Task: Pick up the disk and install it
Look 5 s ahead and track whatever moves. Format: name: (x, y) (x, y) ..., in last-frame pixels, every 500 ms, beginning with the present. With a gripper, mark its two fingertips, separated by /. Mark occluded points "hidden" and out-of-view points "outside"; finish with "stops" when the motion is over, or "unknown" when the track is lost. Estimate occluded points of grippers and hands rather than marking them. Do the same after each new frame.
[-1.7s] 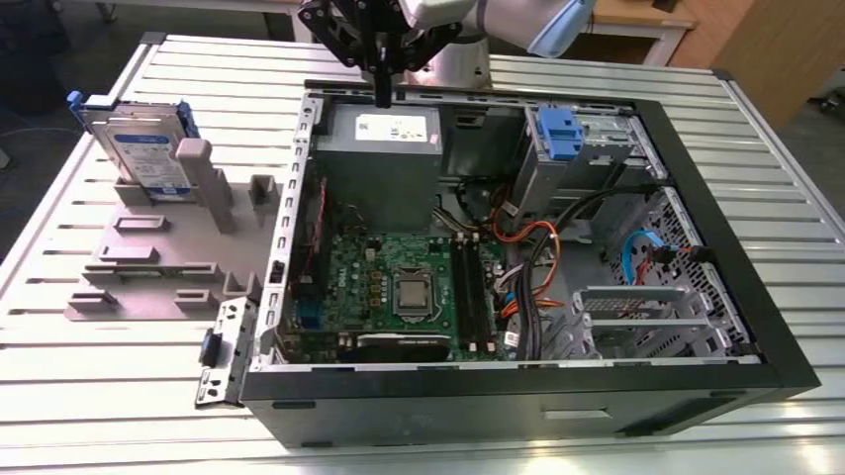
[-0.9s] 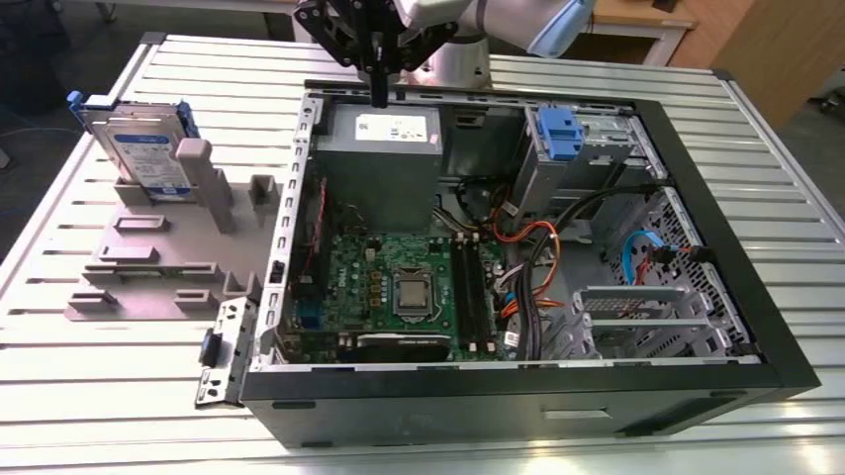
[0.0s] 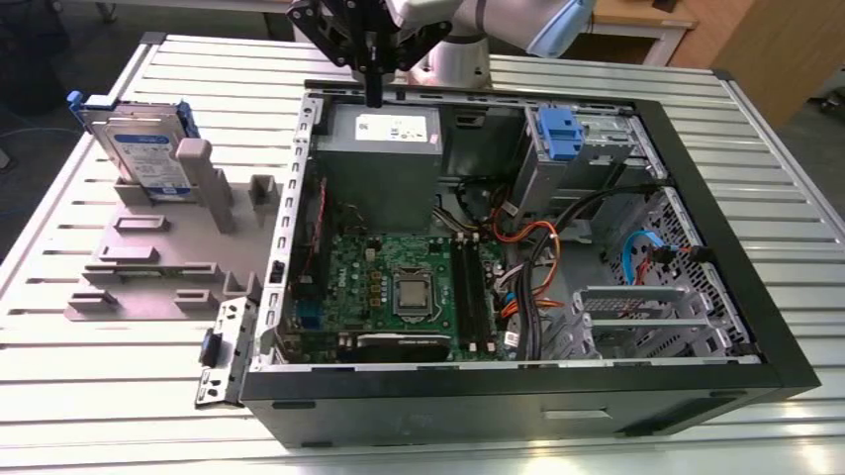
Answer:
gripper: (375, 102)/(375, 102) (372, 102)/(372, 102) (370, 102)/(369, 102) (368, 102)/(367, 102) (366, 102)/(365, 102) (364, 102)/(364, 102) (363, 102)/(362, 101) stops

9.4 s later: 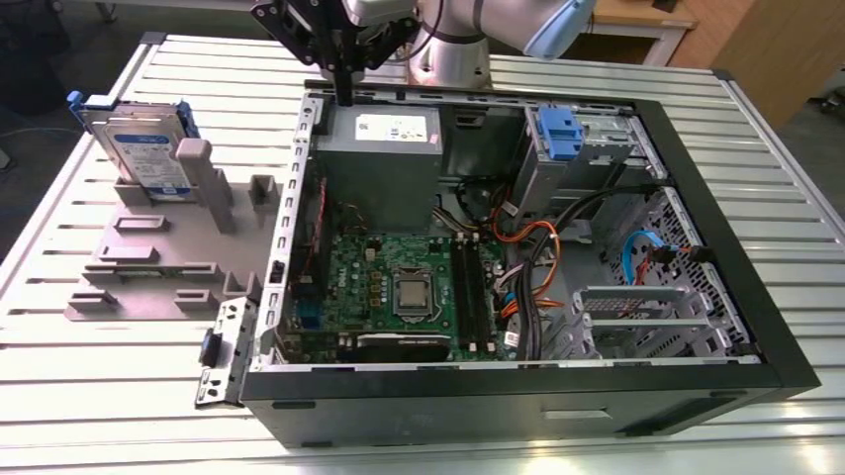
gripper: (347, 101)/(347, 101) (346, 101)/(346, 101) (345, 101)/(344, 101) (343, 101)/(343, 101) (342, 101)/(341, 101) (341, 101)/(340, 101) (339, 101)/(338, 101) (338, 101)/(337, 100) (336, 100)/(335, 100) (322, 100)/(321, 100) (321, 100)/(320, 100)

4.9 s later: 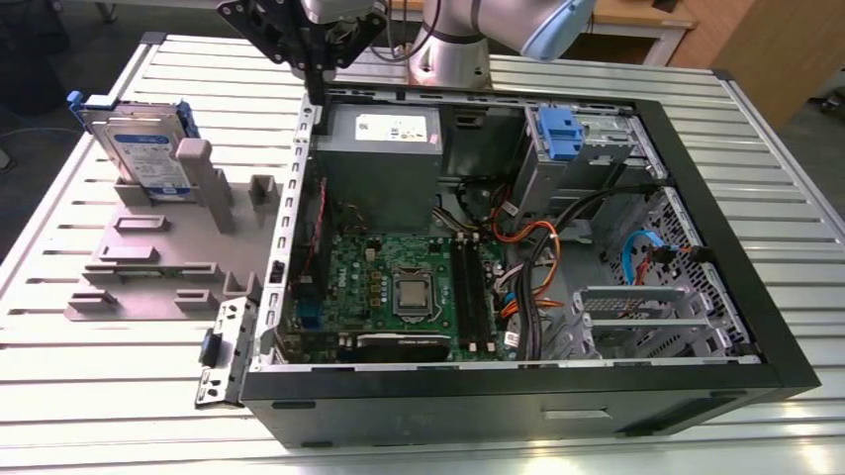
gripper: (321, 100)/(320, 100) (319, 100)/(319, 100) (317, 100)/(316, 100) (314, 100)/(313, 100) (313, 100)/(313, 100) (308, 99)/(307, 99) (303, 99)/(303, 99) (302, 99)/(301, 99) (299, 100)/(298, 100) (293, 100)/(293, 100) (288, 100)/(287, 100)

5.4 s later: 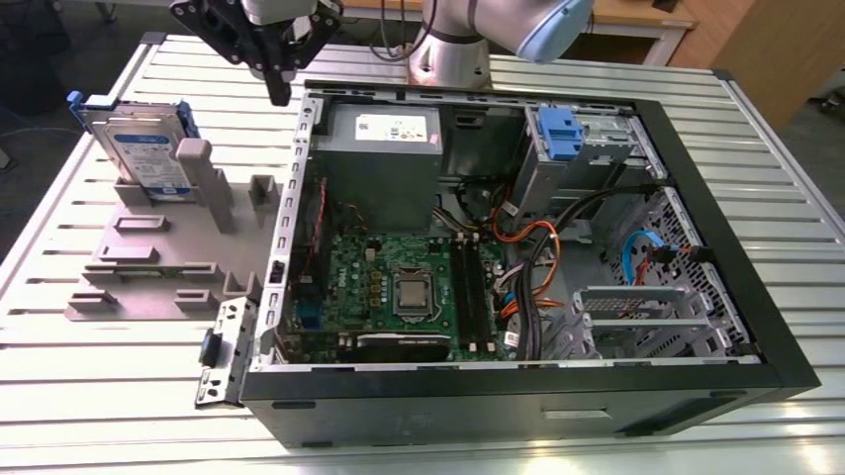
gripper: (283, 101)/(282, 101) (278, 101)/(277, 101) (272, 102)/(272, 101) (268, 102)/(267, 102) (262, 102)/(262, 102) (257, 103)/(257, 103) (252, 103)/(252, 103) (248, 103)/(248, 103) (245, 103)/(244, 103) (241, 104)/(241, 104) (238, 104)/(237, 104)

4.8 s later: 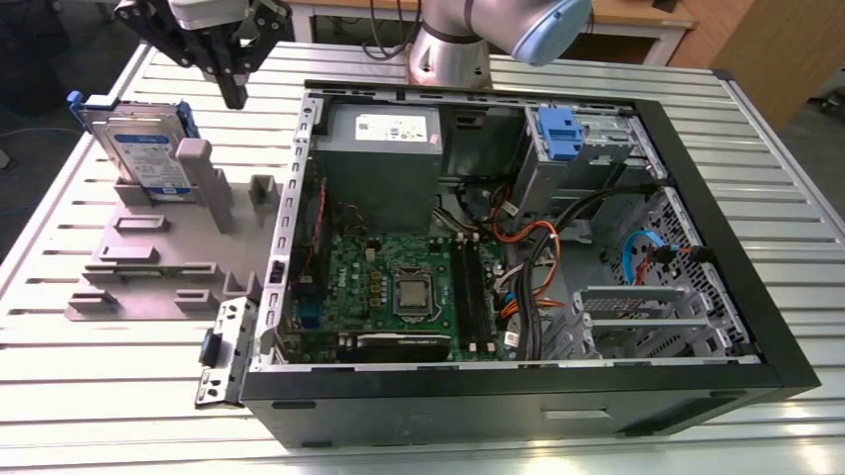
gripper: (239, 104)/(238, 104) (235, 104)/(235, 104) (231, 105)/(231, 105) (227, 105)/(226, 105) (220, 105)/(220, 105) (216, 106)/(215, 106) (211, 106)/(210, 106) (207, 106)/(206, 106) (202, 107)/(202, 107) (198, 107)/(197, 107) (193, 107)/(193, 107)

